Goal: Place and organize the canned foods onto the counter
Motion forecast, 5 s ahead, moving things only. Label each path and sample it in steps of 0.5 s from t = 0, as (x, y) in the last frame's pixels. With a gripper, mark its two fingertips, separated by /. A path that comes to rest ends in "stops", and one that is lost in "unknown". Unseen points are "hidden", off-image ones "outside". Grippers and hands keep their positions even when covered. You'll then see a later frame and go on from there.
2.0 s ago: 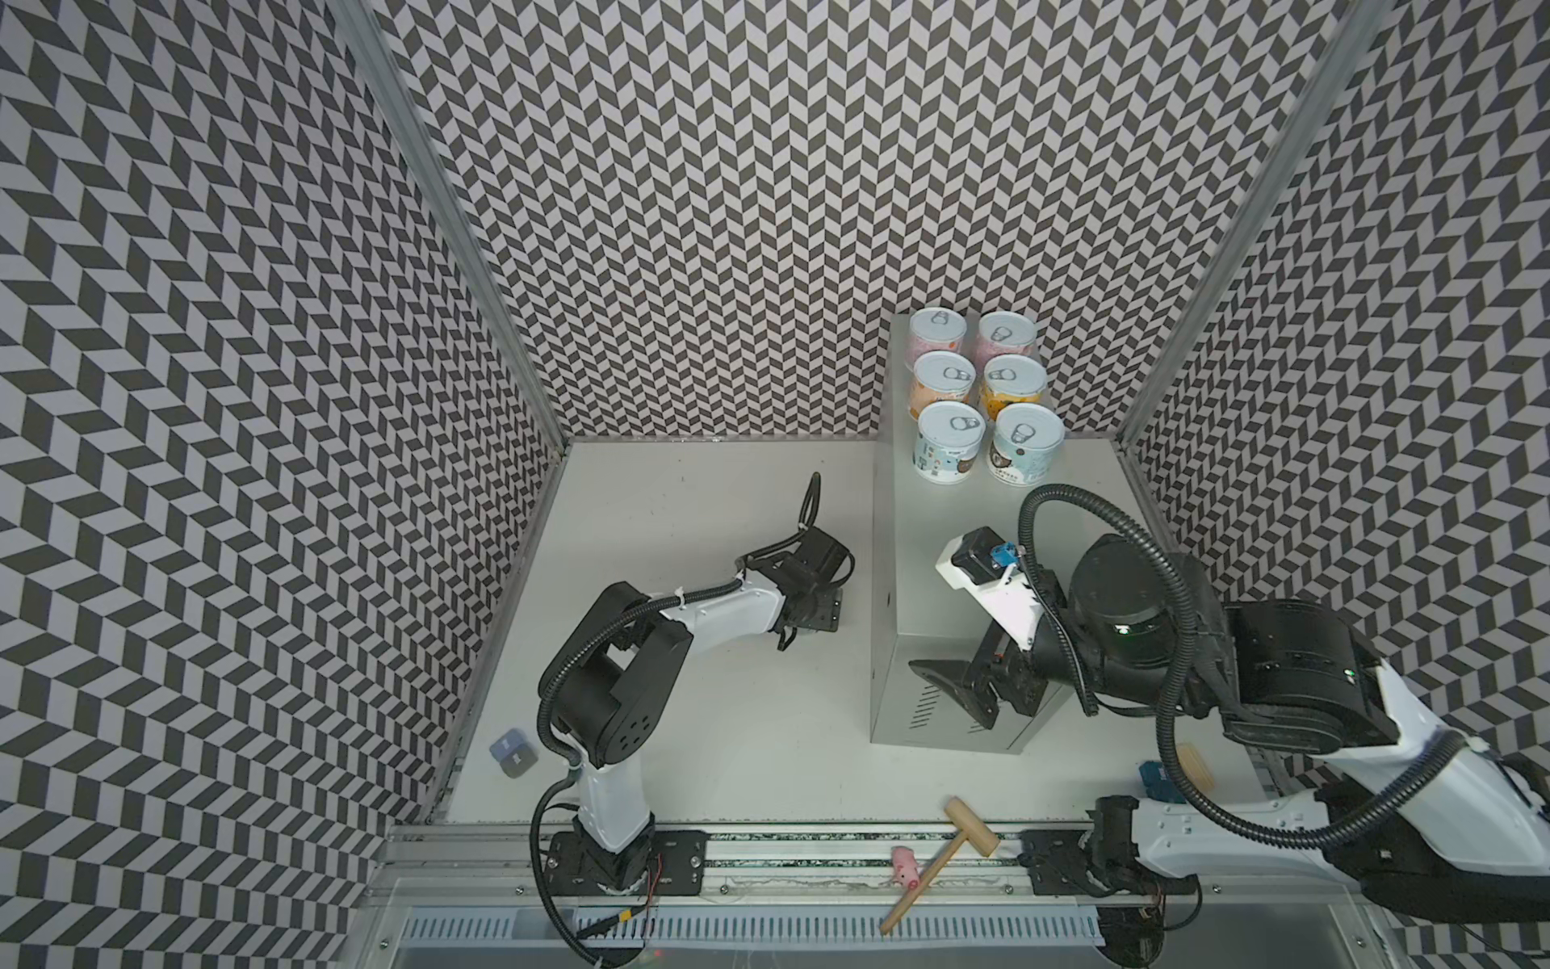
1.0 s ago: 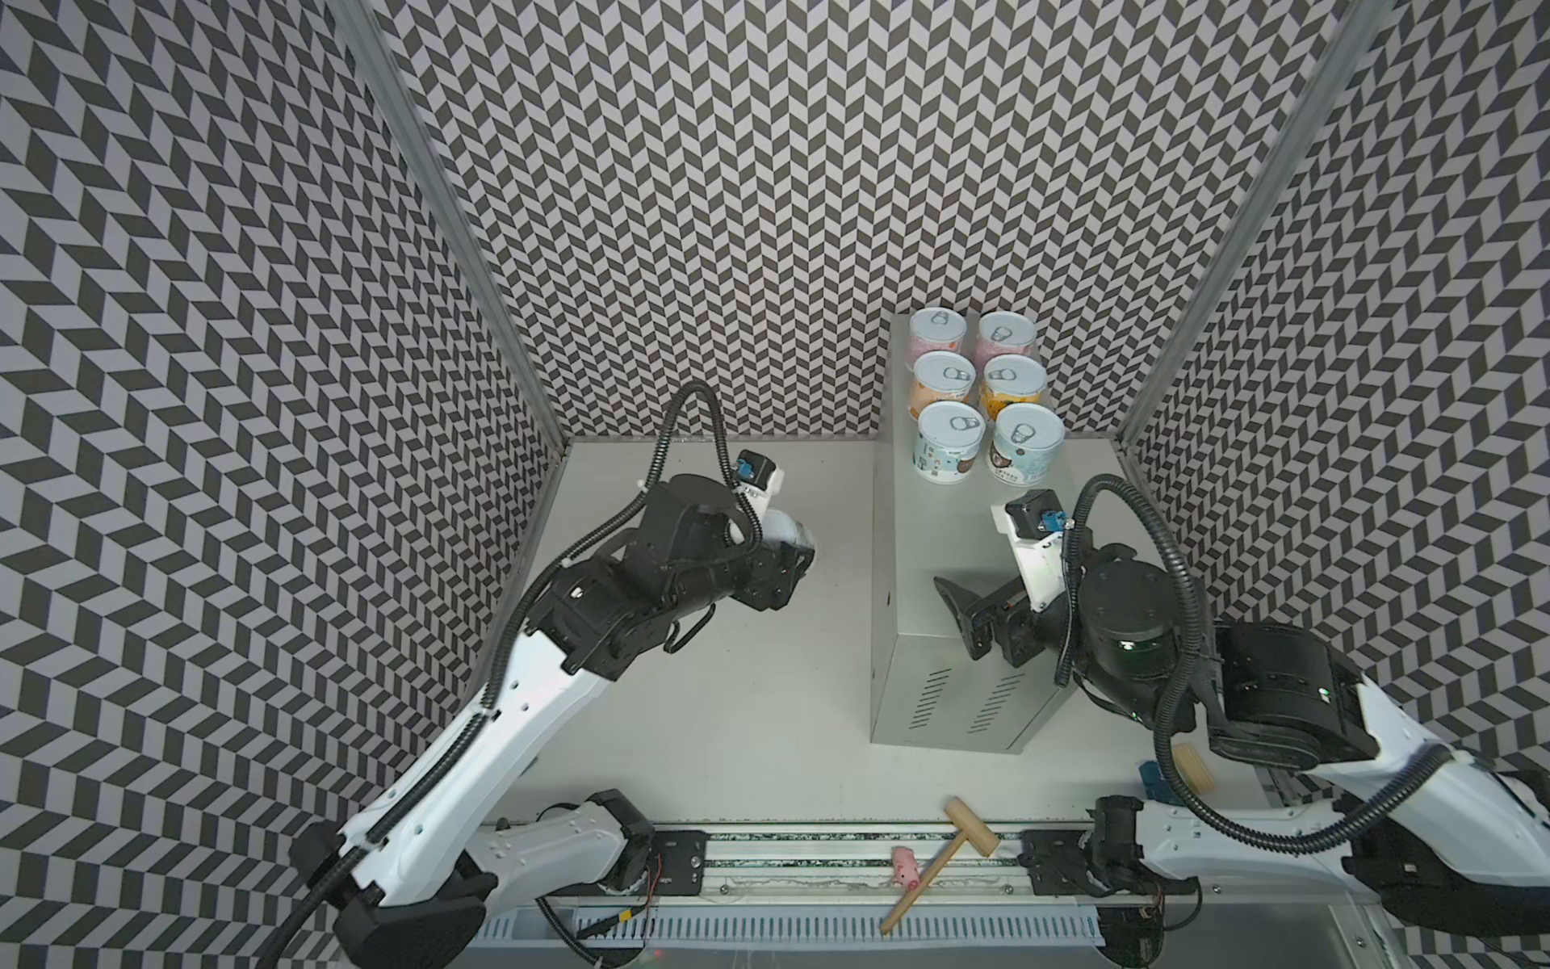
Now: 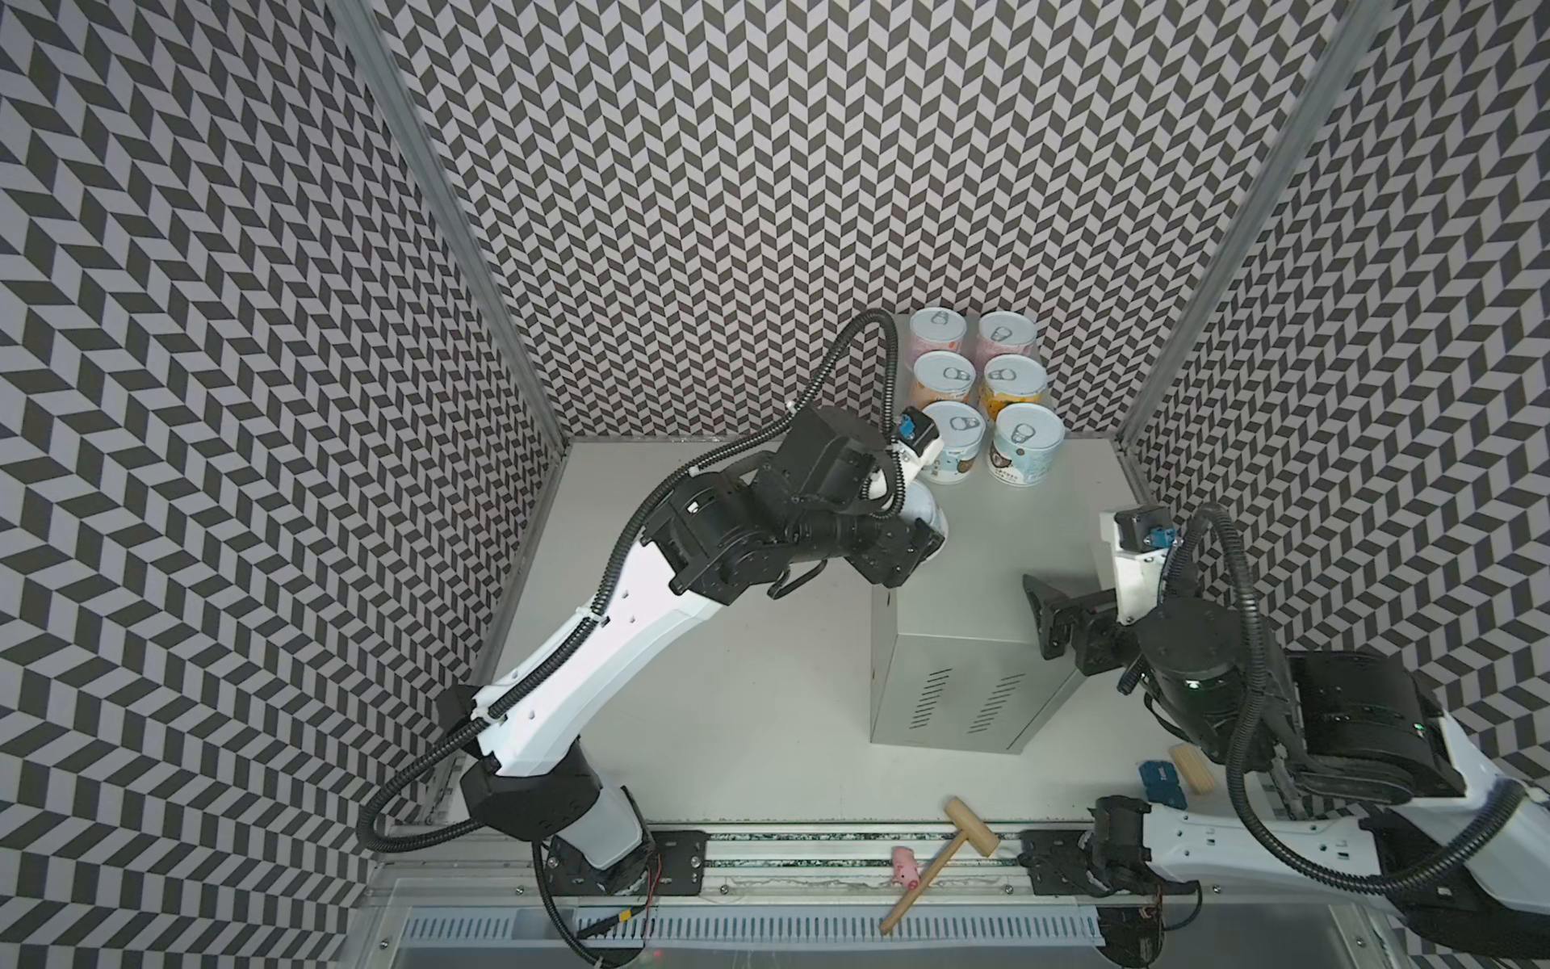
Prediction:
light blue can with pull-tab lid: (913, 516) (944, 516) (959, 516) (957, 518) (957, 518) (957, 518) (957, 518) (959, 506) (956, 496) stops
robot's left gripper: (887, 499)/(934, 539) (926, 501)/(977, 546) (934, 494)/(993, 548) (880, 503)/(941, 567) (887, 523)/(945, 579) (908, 511)/(964, 562) (928, 502)/(981, 549) (931, 491)/(978, 529) (930, 480)/(978, 518) stops

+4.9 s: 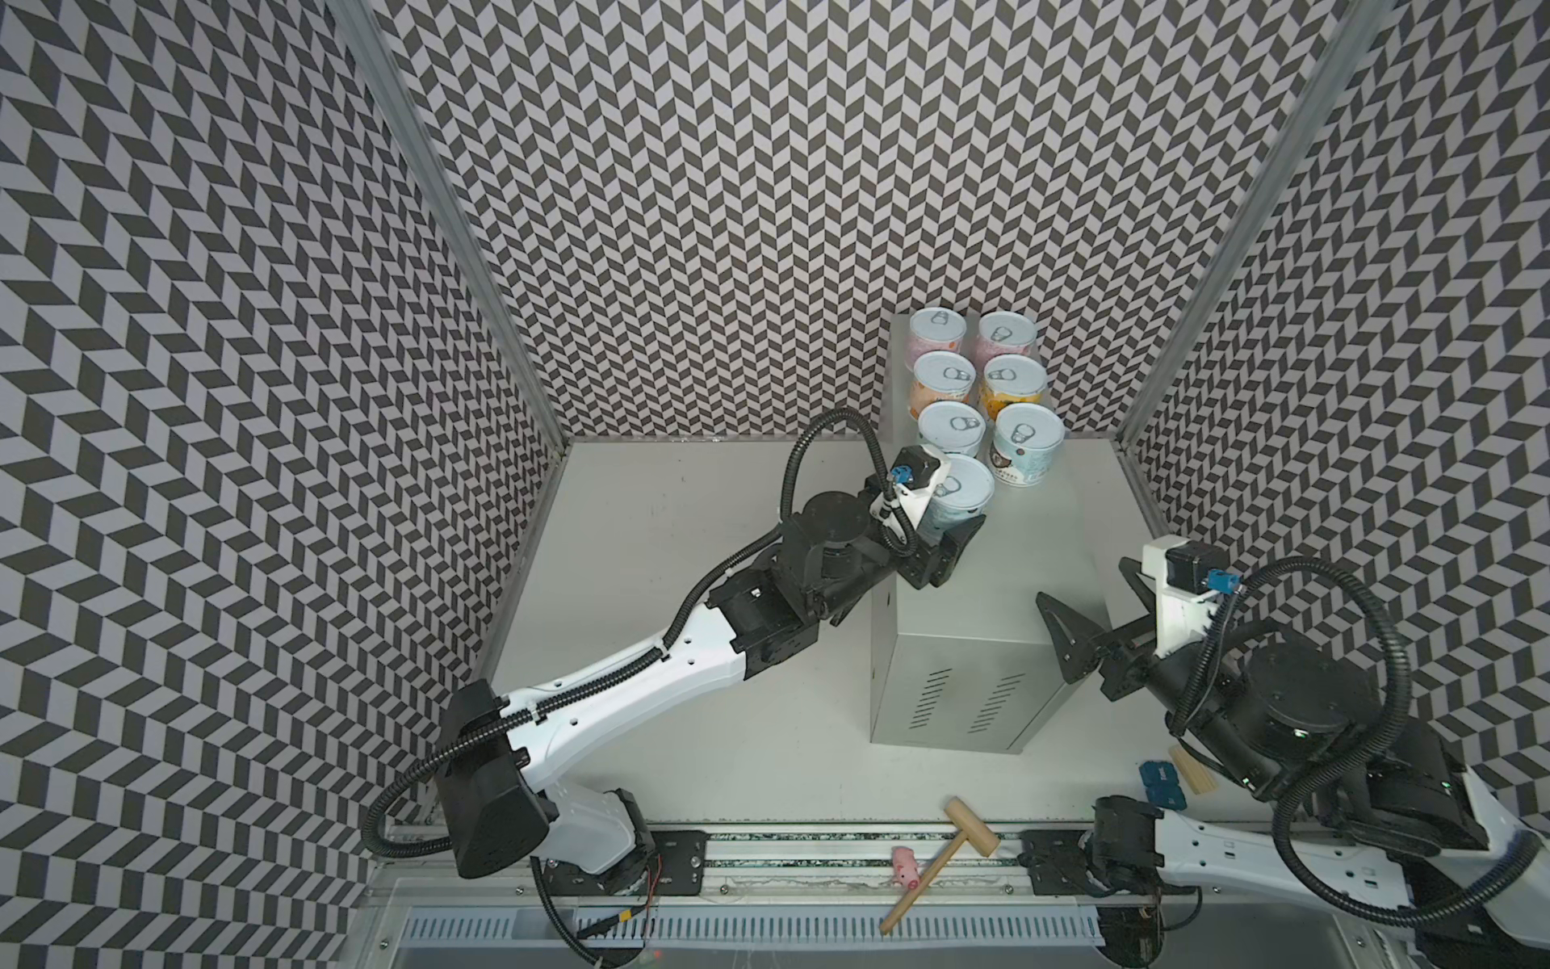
robot's left gripper: (932, 479)/(982, 520) (937, 478)/(986, 519) (933, 476)/(983, 516) (933, 476)/(982, 516) (932, 477)/(981, 516) (925, 473)/(987, 524) (883, 486)/(949, 543) (802, 493)/(877, 539) (812, 490)/(883, 523) (819, 472)/(892, 503) (831, 461)/(904, 491)
robot's right gripper: (1040, 594)/(1115, 562) (1040, 594)/(1116, 562) (1036, 596)/(1112, 564) (1036, 596)/(1111, 565) (1033, 597)/(1109, 566) (1033, 597)/(1109, 565) (1021, 585)/(1101, 559) (996, 563)/(1078, 536) (1000, 558)/(1083, 533) (1048, 560)/(1133, 543) (1055, 566)/(1139, 551)

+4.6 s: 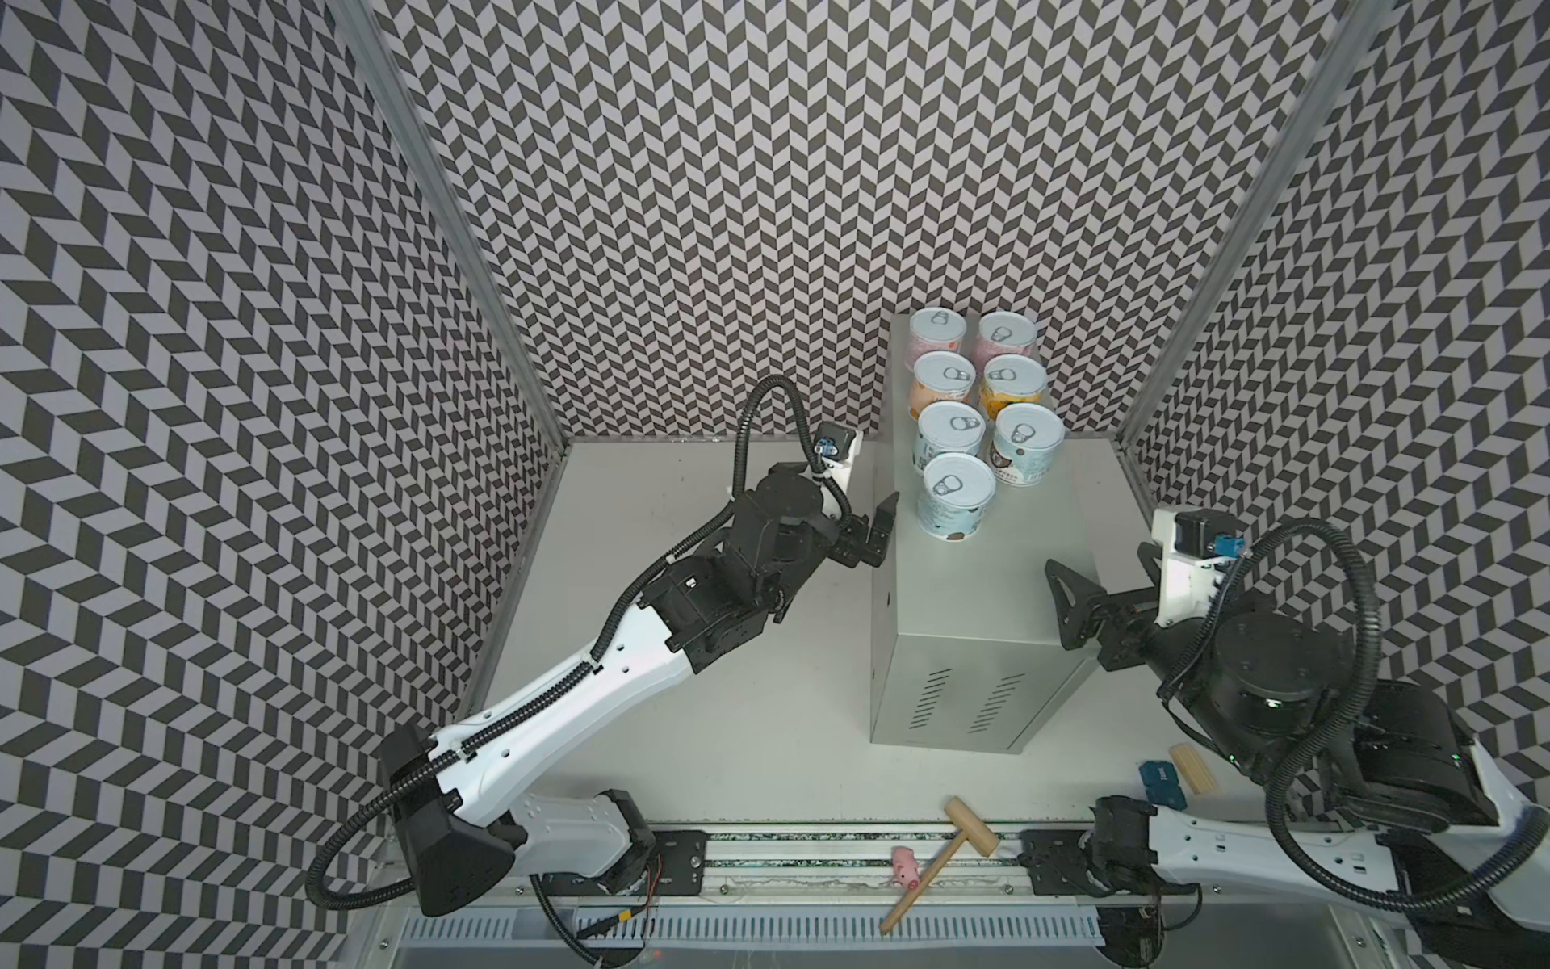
robot's left gripper: (821, 466)/(895, 496) (833, 460)/(905, 490) (843, 459)/(914, 490) (845, 459)/(916, 491) (845, 460)/(916, 491) (847, 461)/(918, 490) (847, 460)/(919, 490) (840, 460)/(912, 490) (770, 453)/(846, 474) (663, 474)/(734, 478) (609, 532)/(672, 517)
robot's right gripper: (1049, 562)/(1134, 546) (1057, 567)/(1141, 552) (1060, 569)/(1143, 555) (1061, 569)/(1143, 555) (1061, 569)/(1144, 555) (1061, 569)/(1144, 555) (1061, 569)/(1143, 555) (1056, 570)/(1138, 555) (1020, 454)/(1115, 441) (1128, 395)/(1213, 407) (1087, 524)/(1147, 547)

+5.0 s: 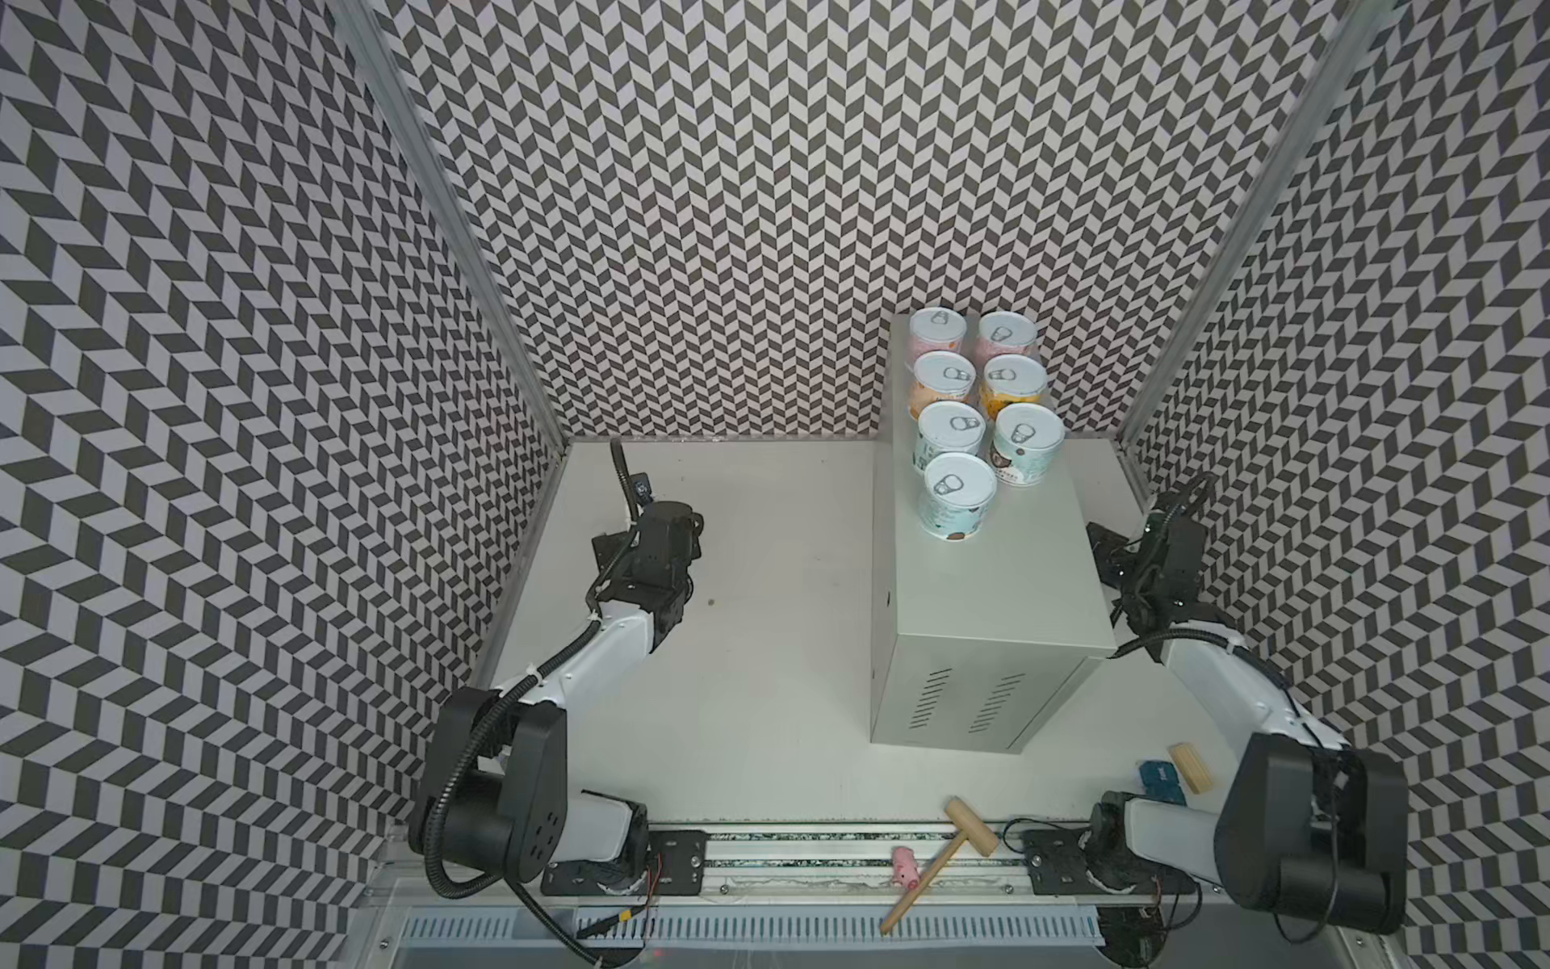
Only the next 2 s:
robot's left gripper: (605, 537)/(668, 521) (592, 570)/(652, 550) (605, 575)/(667, 563) (609, 562)/(671, 552) (610, 560)/(673, 552)
robot's right gripper: (1083, 530)/(1141, 553) (1059, 544)/(1113, 564) (1042, 544)/(1099, 556) (1029, 558)/(1089, 563) (1035, 547)/(1097, 554)

